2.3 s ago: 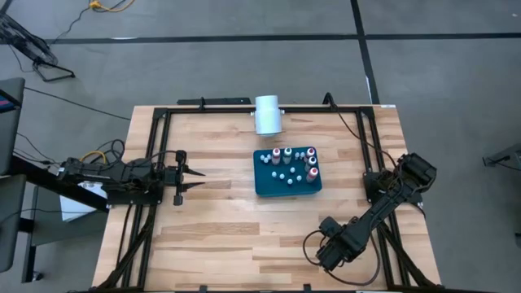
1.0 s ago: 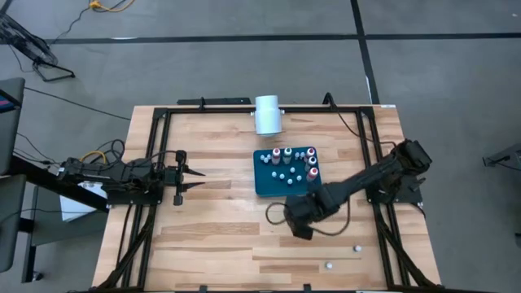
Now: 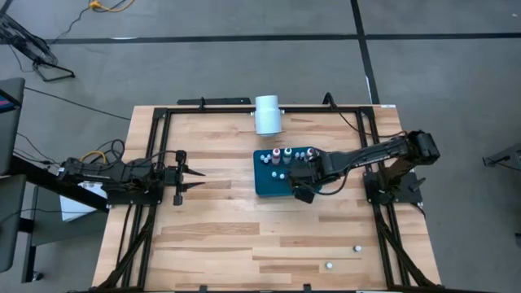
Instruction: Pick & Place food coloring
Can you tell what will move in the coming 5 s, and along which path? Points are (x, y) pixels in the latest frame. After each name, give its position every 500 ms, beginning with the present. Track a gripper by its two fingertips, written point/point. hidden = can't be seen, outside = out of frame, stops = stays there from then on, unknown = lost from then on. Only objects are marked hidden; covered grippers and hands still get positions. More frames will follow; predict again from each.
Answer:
robot's right gripper: (305, 177)/(306, 174) (302, 184)/(303, 181) (301, 186)/(302, 182) (299, 188)/(302, 182) (302, 200)/(305, 193) (306, 240)/(310, 234) (309, 272)/(312, 264) (323, 272)/(327, 262) (327, 270)/(332, 261) (325, 269)/(331, 261) (328, 268)/(330, 265)

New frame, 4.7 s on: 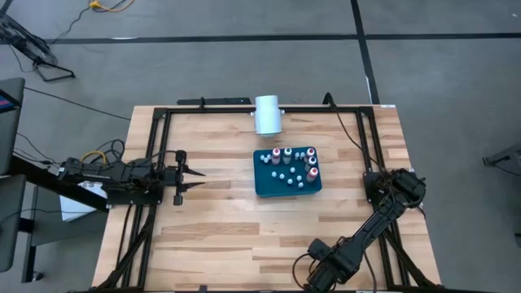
robot's right gripper: (326, 269)/(331, 263) (327, 267)/(329, 264) (316, 257)/(317, 254) (296, 243)/(296, 239) (274, 211)/(274, 208) (270, 183)/(270, 179) (273, 182)/(273, 179) (271, 180)/(272, 177) (272, 181)/(272, 177) (275, 183)/(275, 179) (278, 184)/(277, 179)

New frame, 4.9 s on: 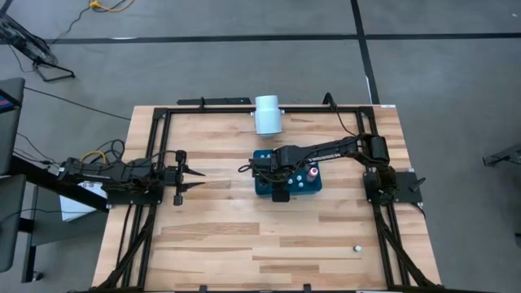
robot's right gripper: (277, 184)/(277, 180) (279, 185)/(278, 178) (279, 190)/(279, 182) (286, 219)/(286, 211) (315, 233)/(319, 226) (346, 245)/(353, 240) (355, 248)/(362, 243) (355, 251)/(363, 246) (355, 250)/(359, 248) (347, 251)/(350, 249) (325, 248)/(327, 246)

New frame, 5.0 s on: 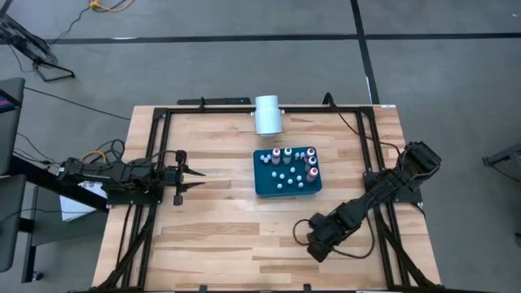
robot's right gripper: (325, 248)/(327, 246) (300, 238)/(301, 235) (278, 213)/(279, 209) (276, 192)/(276, 189) (278, 183)/(279, 179) (292, 170)/(292, 167) (300, 168)/(300, 164) stops

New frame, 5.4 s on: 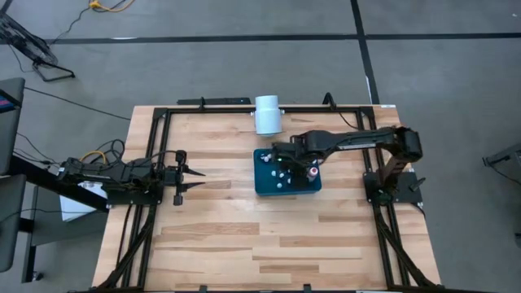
robot's right gripper: (293, 170)/(293, 163) (298, 182)/(298, 174) (304, 194)/(304, 186) (318, 204)/(315, 196) (329, 211)/(324, 204) (330, 200)/(326, 192) stops

